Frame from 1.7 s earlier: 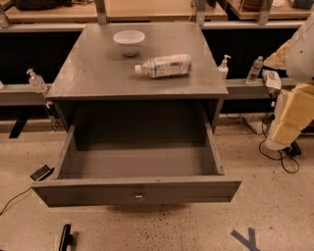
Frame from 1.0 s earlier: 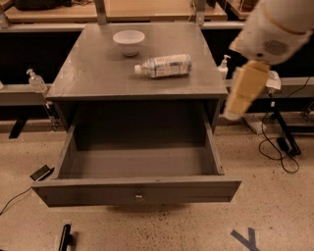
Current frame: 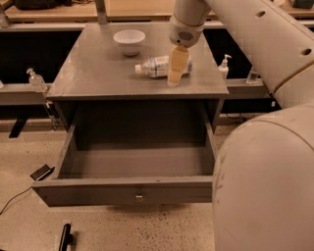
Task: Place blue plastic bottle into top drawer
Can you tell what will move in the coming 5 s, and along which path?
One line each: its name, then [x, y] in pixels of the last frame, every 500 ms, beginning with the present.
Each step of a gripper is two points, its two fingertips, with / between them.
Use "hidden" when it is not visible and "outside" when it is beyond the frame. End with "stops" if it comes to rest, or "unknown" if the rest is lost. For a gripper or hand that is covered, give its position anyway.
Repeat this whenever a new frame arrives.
clear plastic bottle with blue label: [164, 67] [164, 67] [164, 67] [164, 67] [163, 66] [161, 65] [159, 65] [157, 66] [154, 68] [167, 49] [177, 49]
robot gripper: [172, 85]/[174, 37] [168, 80]/[176, 36] [167, 79]/[179, 38] [165, 81]/[177, 41] [163, 78]/[171, 48] [163, 73]/[167, 53] [161, 73]/[164, 54] [159, 73]/[161, 56] [158, 75]/[158, 57] [171, 59]/[171, 35] [181, 61]/[181, 34]

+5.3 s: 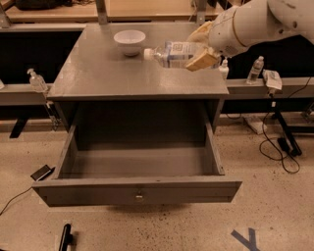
clear plastic bottle with blue label: [184, 55] [180, 86] [177, 106] [174, 119] [170, 129] [170, 130] [172, 130] [171, 142] [171, 153] stops
robot gripper: [187, 67]/[187, 41] [184, 98]/[183, 72] [182, 117]/[181, 92] [181, 131]/[178, 106] [175, 141]/[173, 117] [173, 141]/[172, 118] [174, 141]/[175, 119] [179, 146]/[185, 114] [184, 151]/[196, 109] [192, 156]/[208, 116] [199, 161]/[221, 122]

